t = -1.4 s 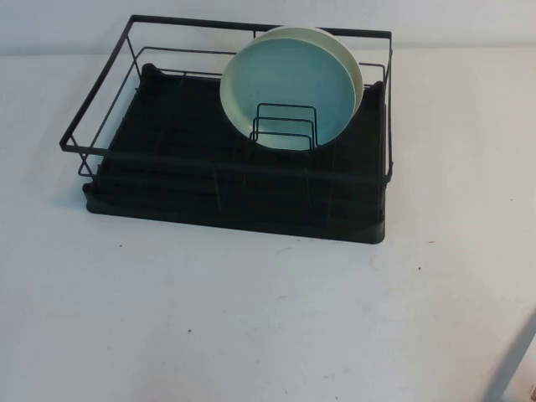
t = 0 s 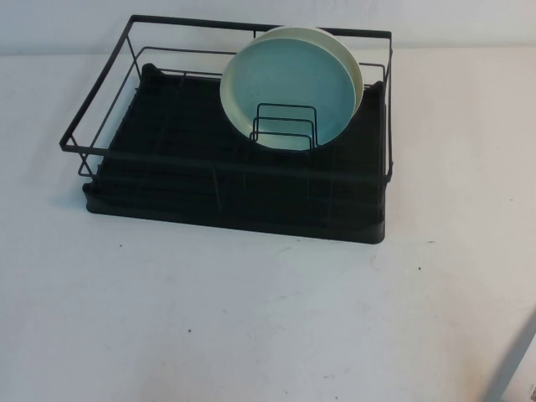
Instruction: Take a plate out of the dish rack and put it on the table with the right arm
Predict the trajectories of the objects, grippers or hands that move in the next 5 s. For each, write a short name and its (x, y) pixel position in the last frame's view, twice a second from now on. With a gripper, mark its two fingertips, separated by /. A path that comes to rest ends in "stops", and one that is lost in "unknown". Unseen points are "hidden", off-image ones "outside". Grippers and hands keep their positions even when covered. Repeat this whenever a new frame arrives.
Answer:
light teal plate: (288, 94) (288, 94) (288, 94) (288, 94) (288, 94) (288, 94) (288, 94) (288, 94) (286, 68) (299, 19) (298, 134)
black robot gripper: outside outside outside (459, 83)/(449, 67) (351, 75)/(342, 52) (337, 85)/(318, 62) (337, 91)/(322, 62) (333, 101)/(322, 74) (339, 80)/(334, 45) (379, 16)/(382, 8) (374, 120)/(388, 90)

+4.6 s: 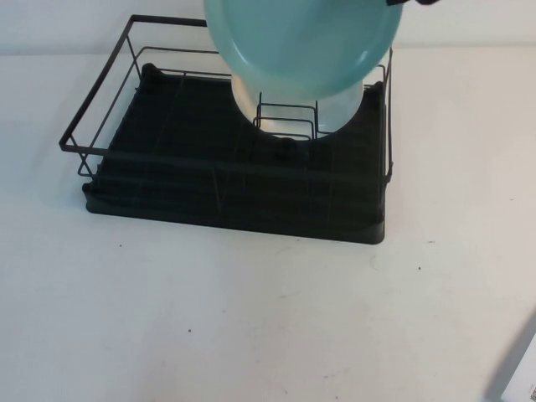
light teal plate: (302, 8) (295, 166) (286, 265) (286, 276) (286, 287) (286, 294) stops
black robot gripper: (389, 1)/(394, 0) (369, 155)/(382, 124) (358, 262)/(368, 225) (369, 259)/(376, 225) (380, 256)/(384, 225) (438, 274)/(436, 250) (514, 304)/(508, 286) outside outside outside outside

